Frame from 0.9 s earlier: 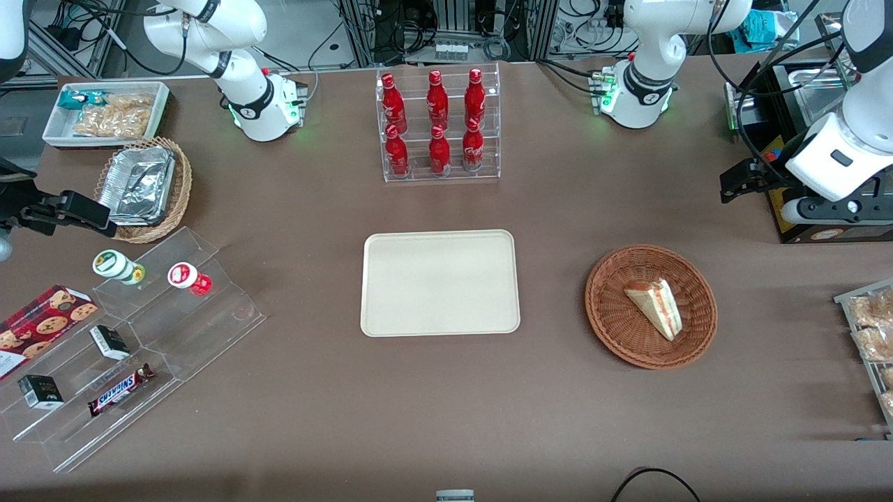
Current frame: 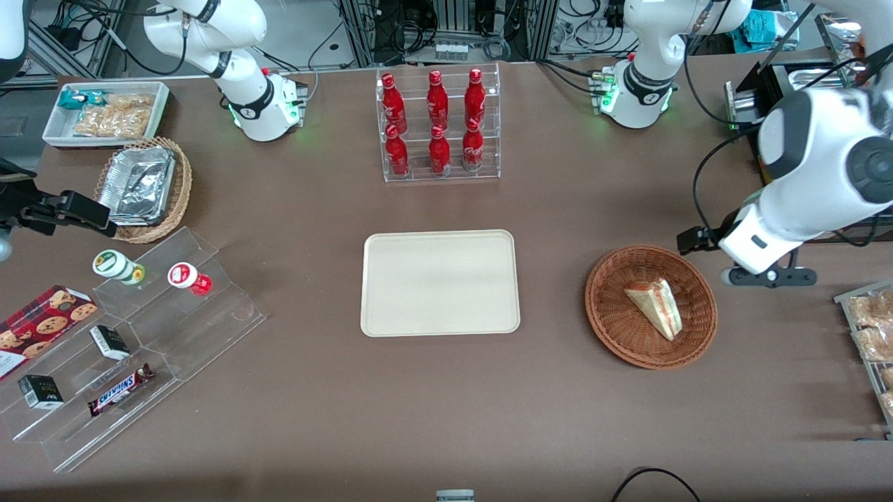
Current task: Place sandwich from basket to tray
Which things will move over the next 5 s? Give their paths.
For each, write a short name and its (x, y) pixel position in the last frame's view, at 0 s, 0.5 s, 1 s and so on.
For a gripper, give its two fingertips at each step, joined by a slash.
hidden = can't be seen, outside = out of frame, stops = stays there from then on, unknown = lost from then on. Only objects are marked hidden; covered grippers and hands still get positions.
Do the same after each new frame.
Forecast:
triangular sandwich: (656, 307) (656, 307) (656, 307) (651, 306) (623, 301) (584, 296) (506, 291) (450, 291) (438, 284) stops
gripper: (683, 251)/(730, 251) (663, 283)/(700, 268) (653, 306)/(676, 280) (647, 304)/(661, 291) (652, 287)/(660, 283) (587, 275)/(593, 274) (502, 267)/(508, 267) (448, 275)/(454, 275) (438, 270)/(444, 269) (425, 268)/(450, 266) (464, 261)/(506, 251)

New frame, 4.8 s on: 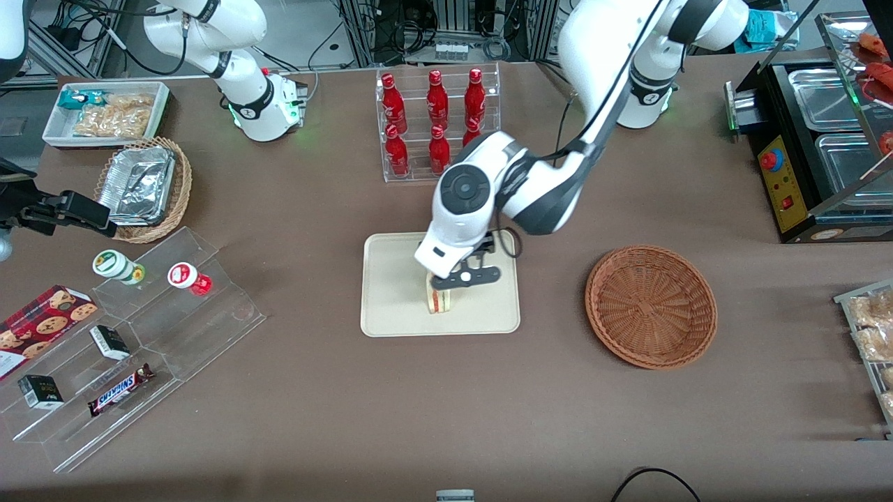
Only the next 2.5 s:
gripper: (436, 262)/(476, 256) (511, 266)/(553, 252) (567, 254)/(611, 242) (633, 226)/(681, 219) (700, 202)/(752, 205) (755, 201)/(814, 202)

